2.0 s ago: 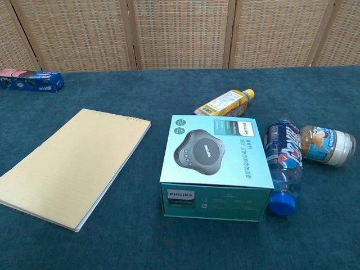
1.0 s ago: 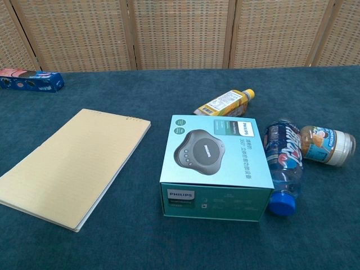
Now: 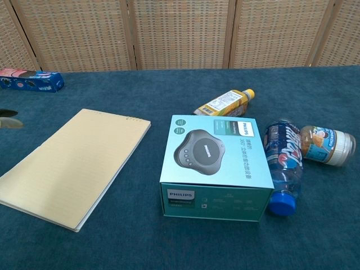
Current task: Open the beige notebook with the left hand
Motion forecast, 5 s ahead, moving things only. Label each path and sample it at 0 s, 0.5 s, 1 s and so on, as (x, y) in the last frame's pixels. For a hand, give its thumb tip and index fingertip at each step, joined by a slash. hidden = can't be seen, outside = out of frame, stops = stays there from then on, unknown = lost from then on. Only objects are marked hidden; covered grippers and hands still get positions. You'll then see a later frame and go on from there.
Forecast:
beige notebook: (72, 165) (72, 165) (72, 165) (72, 165) (72, 165) (72, 165) (72, 165) (74, 164) (80, 156) (87, 148) (93, 141)
left robot hand: (0, 188)/(23, 125) (7, 206)/(45, 145) (17, 211)/(55, 153) (21, 212)/(59, 155) (24, 210)/(61, 154) (25, 210)/(61, 154) (24, 211)/(60, 155) (29, 209)/(62, 155) (37, 196)/(66, 146) (46, 184)/(74, 142) (55, 168)/(80, 136)

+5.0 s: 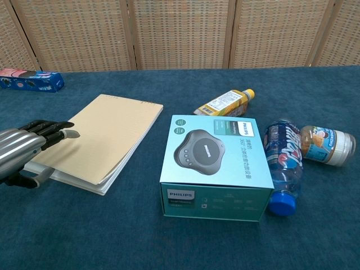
beige notebook: (93, 141) (96, 139) (96, 139) (96, 139) (96, 138) (97, 136) (95, 137) (82, 147) (67, 160) (49, 173) (37, 181)
left robot hand: (55, 168)/(80, 136) (62, 158)/(88, 130) (67, 150)/(92, 122) (65, 144)/(90, 114) (65, 141)/(89, 112) (70, 132)/(89, 112) (69, 130)/(80, 123) (54, 137)/(66, 128) (39, 151)/(54, 139) (20, 170)/(37, 159) (4, 179)/(17, 168)

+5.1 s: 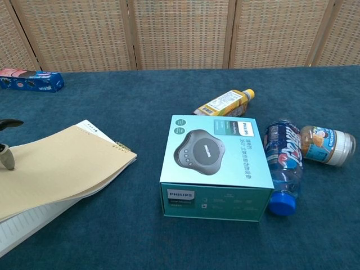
beige notebook: (34, 183) (20, 192) (7, 202) (4, 203) (9, 198) (23, 185) (34, 166) (42, 154) (50, 150) (58, 151) (66, 153)
left robot hand: (0, 181)/(11, 170) outside outside outside outside (4, 114)/(10, 102) (24, 81)/(36, 72) (49, 69)/(58, 60) (70, 66)/(77, 57) (89, 69)/(96, 61) (103, 80)/(113, 65)

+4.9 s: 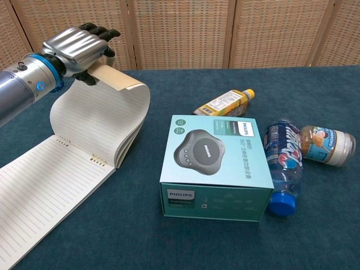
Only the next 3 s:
beige notebook: (64, 155) (73, 150) (73, 159) stops
left robot hand: (102, 77)/(109, 69) (106, 88)/(125, 55) (100, 92)/(120, 44) (63, 86)/(72, 22) outside outside outside

